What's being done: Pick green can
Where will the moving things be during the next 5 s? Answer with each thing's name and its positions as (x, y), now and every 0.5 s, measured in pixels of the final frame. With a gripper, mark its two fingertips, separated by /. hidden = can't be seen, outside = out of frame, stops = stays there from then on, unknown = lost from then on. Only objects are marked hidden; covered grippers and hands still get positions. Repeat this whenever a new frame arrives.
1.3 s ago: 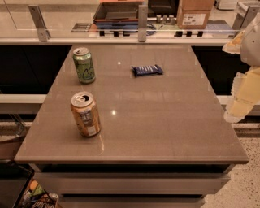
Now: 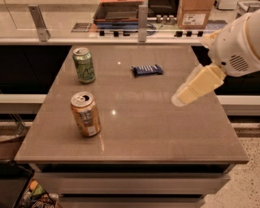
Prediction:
robot gripper with yellow fingers: (176, 101)/(201, 40) (152, 83)/(182, 29) (142, 76)/(175, 26) (135, 73)/(169, 26) (118, 68)/(155, 27) (97, 69)/(135, 30) (77, 70)/(115, 32) (69, 70)/(106, 35) (65, 68)/(100, 38) (65, 70)/(99, 41) (65, 71)/(95, 45)

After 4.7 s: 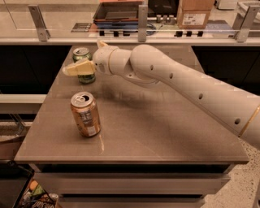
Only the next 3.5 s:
green soda can: (84, 66) (84, 66) (82, 67) (80, 67) (79, 64) (77, 62) (77, 54) (76, 46)
robot gripper with yellow fingers: (65, 71)/(99, 42) (65, 71)/(94, 46) (66, 67)/(88, 49) (67, 63)/(83, 50) (66, 61)/(82, 48) (65, 59)/(80, 46) (63, 50)/(79, 37) (63, 43)/(78, 28)

